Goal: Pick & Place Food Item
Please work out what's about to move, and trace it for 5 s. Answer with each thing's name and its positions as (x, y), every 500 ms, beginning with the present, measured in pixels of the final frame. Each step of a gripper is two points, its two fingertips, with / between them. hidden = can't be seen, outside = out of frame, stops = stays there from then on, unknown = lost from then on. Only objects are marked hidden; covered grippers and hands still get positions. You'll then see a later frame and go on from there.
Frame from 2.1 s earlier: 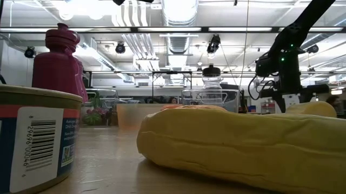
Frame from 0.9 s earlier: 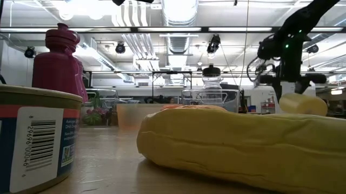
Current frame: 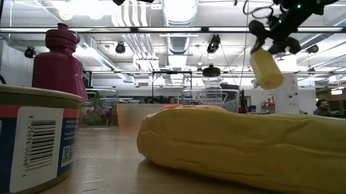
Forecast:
yellow squeeze bottle: (266, 68) (244, 48) (225, 34) (216, 30) (211, 24) (209, 22) (208, 20) stops
robot's left gripper: (153, 1)/outside (154, 1)/outside (154, 2)/outside (154, 3)/outside outside outside outside outside outside outside outside
robot's right gripper: (252, 52)/(260, 56) (233, 23)/(239, 29) (219, 11)/(224, 18) (211, 11)/(214, 18) outside outside outside outside stops

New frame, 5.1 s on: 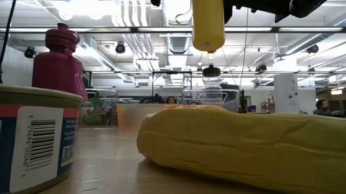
yellow squeeze bottle: (208, 17) (206, 17) (206, 16) (206, 16) (206, 18) (206, 19) (206, 20) (207, 22) (208, 24) stops

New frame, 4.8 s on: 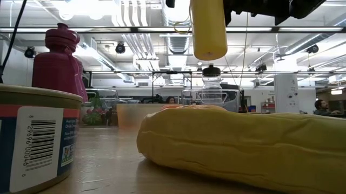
yellow squeeze bottle: (208, 25) (208, 27) (207, 27) (201, 32) (190, 48) (187, 62) (190, 76) (188, 79) (189, 87) (190, 96) (191, 99)
robot's left gripper: outside outside outside outside (188, 16)/(190, 14) (187, 37)/(189, 35) (192, 49)/(194, 48) (190, 51)/(192, 51) (191, 61)/(193, 60) (193, 71)/(195, 70) (192, 74)/(195, 73)

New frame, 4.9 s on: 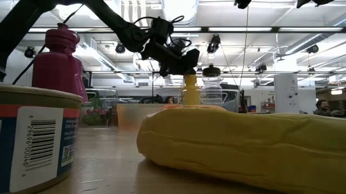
robot's left gripper: (193, 73)/(195, 73) (191, 75)/(197, 73) (188, 74)/(197, 71) (181, 53)/(190, 50) (177, 17)/(184, 12) outside outside outside outside outside (12, 63)/(17, 52)
robot's right gripper: outside outside outside outside outside outside stops

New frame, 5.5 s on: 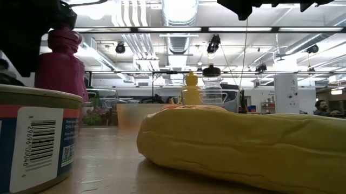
magenta water bottle: (59, 86) (79, 88) (99, 91) (105, 91) (124, 92) (133, 93) (134, 93) (142, 94) (145, 94) (155, 94) (165, 94)
robot's left gripper: (28, 77)/(34, 72) (56, 88)/(63, 82) (77, 86)/(82, 82) (88, 84)/(91, 81) (107, 88)/(111, 86) (117, 88)/(120, 87) (113, 93)/(116, 93) (123, 93)/(125, 93) (127, 94)/(130, 93) (136, 102)/(139, 101) (146, 107)/(150, 106)

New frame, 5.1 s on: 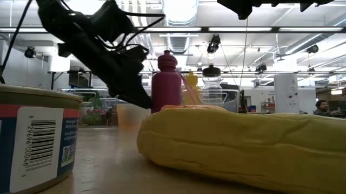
magenta water bottle: (167, 94) (173, 94) stops
robot's left gripper: (149, 107)/(153, 107) (156, 110)/(160, 109) (134, 78)/(136, 73) (80, 61)/(82, 50) outside outside outside outside outside (22, 120)/(34, 116) (57, 118)/(66, 115)

